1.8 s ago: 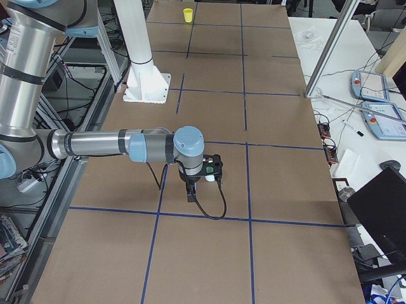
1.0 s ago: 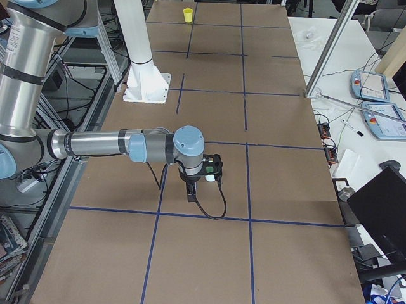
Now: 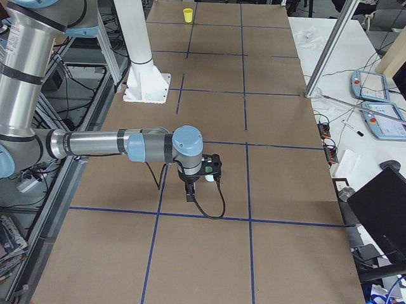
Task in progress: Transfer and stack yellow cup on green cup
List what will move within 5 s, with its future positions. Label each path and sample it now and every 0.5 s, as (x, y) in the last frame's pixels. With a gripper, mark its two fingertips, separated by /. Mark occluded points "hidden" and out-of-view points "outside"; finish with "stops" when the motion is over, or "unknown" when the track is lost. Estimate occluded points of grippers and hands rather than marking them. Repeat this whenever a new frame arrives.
robot's left gripper: outside/(225, 3) (212, 3)/(217, 12) (198, 3)/(208, 10) (192, 5)/(203, 6) (189, 11)/(200, 10) (184, 17)/(194, 17) (180, 19)/(190, 20) (180, 17)/(191, 18) (181, 15)/(191, 16) (182, 14)/(192, 15) (184, 12)/(191, 13)

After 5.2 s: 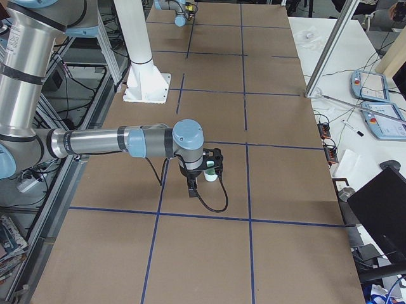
yellow cup: (190, 11) (192, 6) (193, 3) hidden hidden hidden hidden hidden hidden (258, 20) (255, 29)
robot's left gripper: (184, 10)/(191, 11) (186, 4)/(193, 6) (193, 1)/(200, 3) outside outside outside outside outside outside (264, 11)/(263, 15) (257, 31)/(256, 36)
robot's right gripper: (192, 172)/(194, 193) (192, 172)/(193, 194) (192, 173)/(193, 194) (192, 173)/(193, 194) (191, 174)/(192, 195) (191, 174)/(192, 196) (191, 176)/(192, 197) (196, 172)/(198, 193) (205, 156)/(209, 177) (215, 147)/(220, 167) (230, 123)/(234, 141)

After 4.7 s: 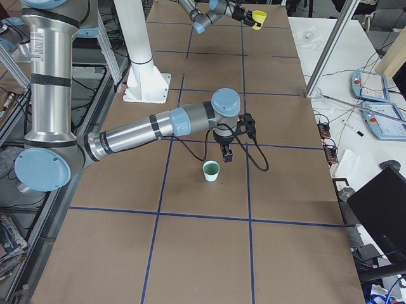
yellow cup: (258, 20) (253, 35) (248, 45) (245, 51) (245, 55) stops
robot's left gripper: (261, 21)/(260, 25) (255, 35)/(254, 41) (254, 46)/(255, 52) (249, 52)/(250, 59) (247, 55)/(248, 62) stops
robot's right gripper: (221, 139)/(226, 158) (234, 111)/(238, 128) (241, 83)/(242, 98) (248, 63)/(248, 77) (254, 48)/(254, 59) (251, 47)/(251, 57) (247, 50)/(248, 59) (244, 52)/(245, 60) (243, 55)/(244, 60) stops

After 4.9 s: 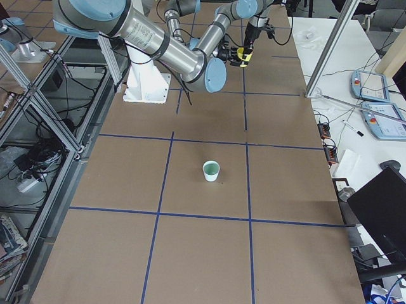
yellow cup: (244, 57) (247, 51) (249, 45) (256, 36) (264, 26) (255, 49) (245, 74) (235, 99) (224, 125) (213, 151) (213, 158)
robot's left gripper: (247, 56)/(248, 63) (247, 56)/(248, 63) (246, 55)/(246, 65) (245, 56)/(245, 66) (245, 55)/(245, 65) (253, 46)/(252, 56) (257, 43)/(256, 52) (252, 38)/(251, 46) (241, 28)/(241, 35) stops
robot's right gripper: (243, 57)/(243, 59) (243, 58)/(243, 58) (247, 50)/(247, 50) (259, 28)/(259, 28) (264, 26)/(264, 27) (257, 52)/(257, 52) (246, 77)/(246, 77) (233, 101)/(233, 101) (220, 127)/(221, 127) (215, 155)/(215, 156) (215, 164)/(215, 164)

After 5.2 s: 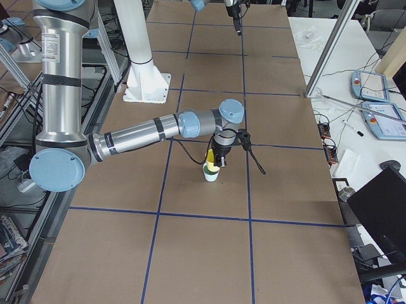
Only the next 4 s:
robot's left gripper: (239, 28)/(239, 35) (239, 28)/(239, 35) (239, 28)/(239, 35) (237, 29)/(236, 36) (237, 23)/(234, 30) (236, 4)/(232, 10) outside/(221, 1) outside/(217, 1) outside
robot's right gripper: (215, 164)/(216, 165) (216, 164)/(216, 165) (214, 157)/(218, 171) (211, 162)/(217, 180) (201, 180)/(204, 201) (198, 183)/(200, 204) stops

